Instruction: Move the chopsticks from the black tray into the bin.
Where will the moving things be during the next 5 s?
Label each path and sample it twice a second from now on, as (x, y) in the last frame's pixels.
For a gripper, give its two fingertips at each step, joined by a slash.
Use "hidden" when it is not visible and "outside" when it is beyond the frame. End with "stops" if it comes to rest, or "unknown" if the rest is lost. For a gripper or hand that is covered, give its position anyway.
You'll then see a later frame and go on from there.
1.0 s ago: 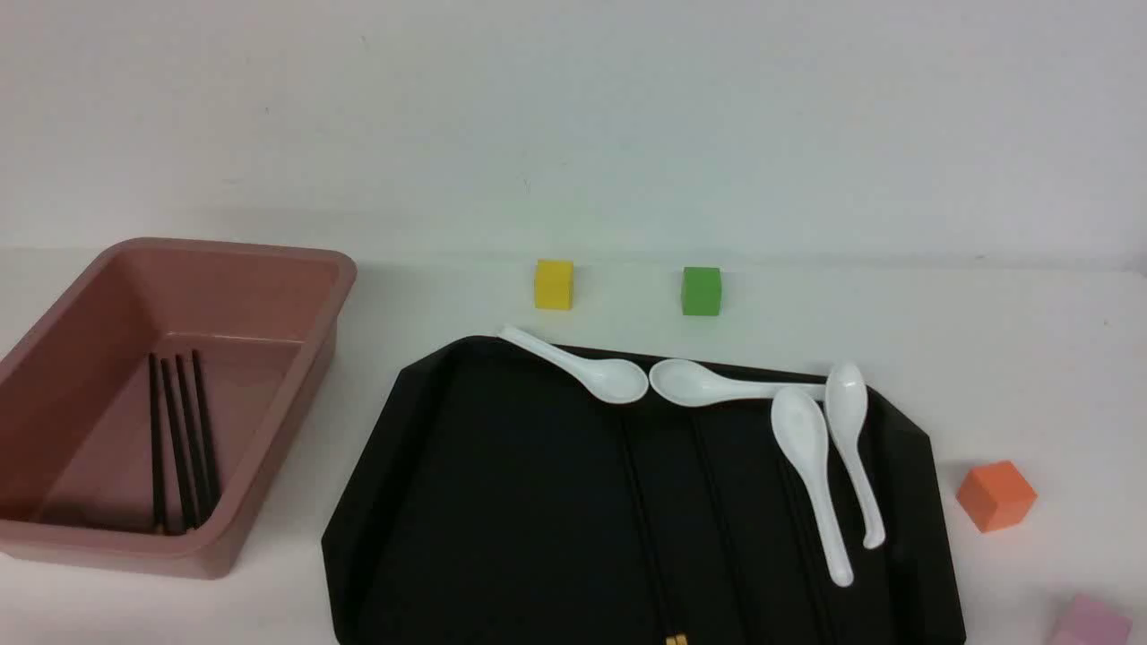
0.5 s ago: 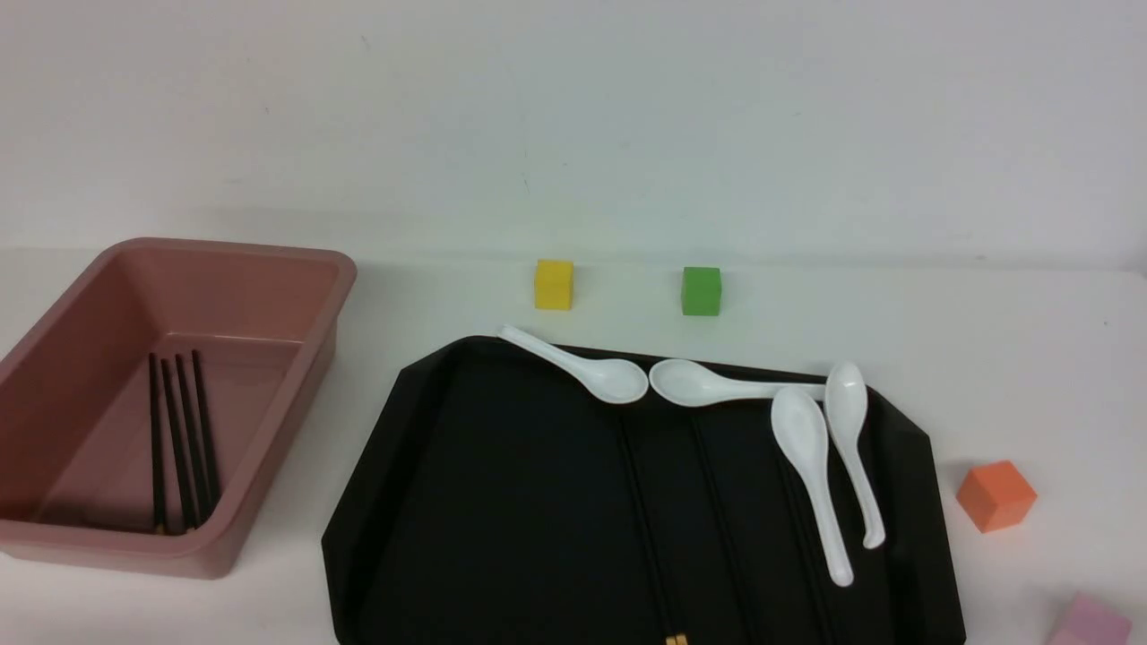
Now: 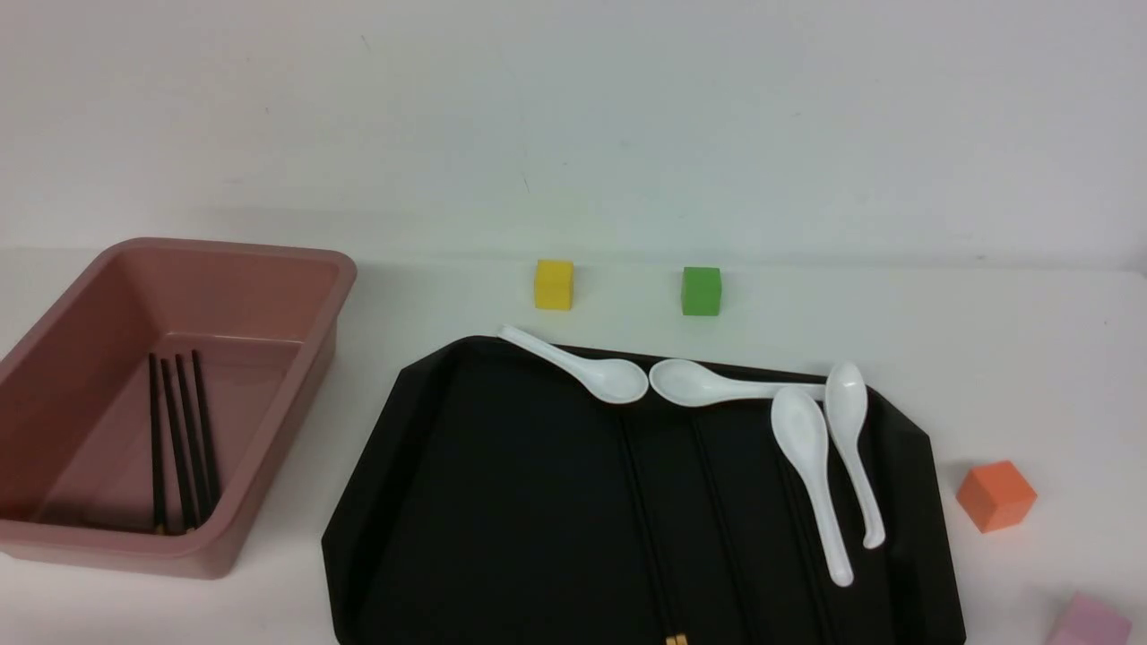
pair of black gold-banded chopsticks: (651, 532) (651, 532) (651, 532) (651, 532) (651, 532) (651, 532) (651, 532) (651, 532) (663, 520) (348, 294) (243, 386)
robot's left gripper: outside outside outside outside outside outside (639, 581)/(681, 578) (643, 614)/(689, 612) (664, 585)/(685, 584) (359, 335)/(382, 330) (164, 397)/(186, 391)

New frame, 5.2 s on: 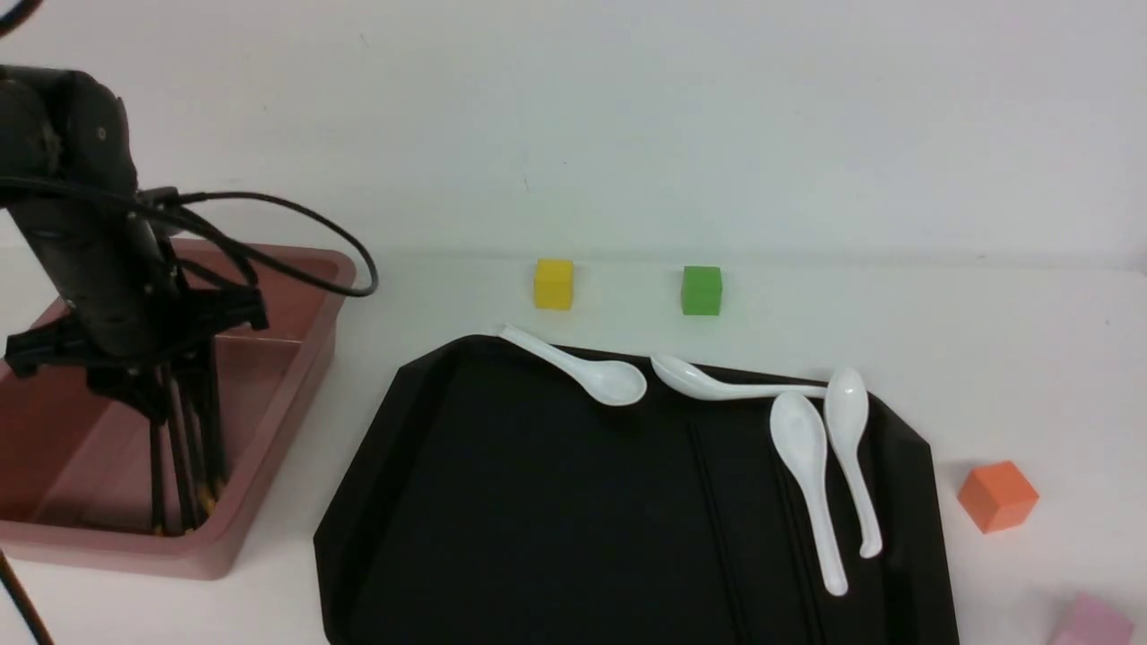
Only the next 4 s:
robot's left gripper: (168, 414)/(206, 406) (130, 349)/(132, 349) (101, 518)/(101, 518) (56, 553)/(56, 553) (24, 559)/(24, 559) outside outside stops

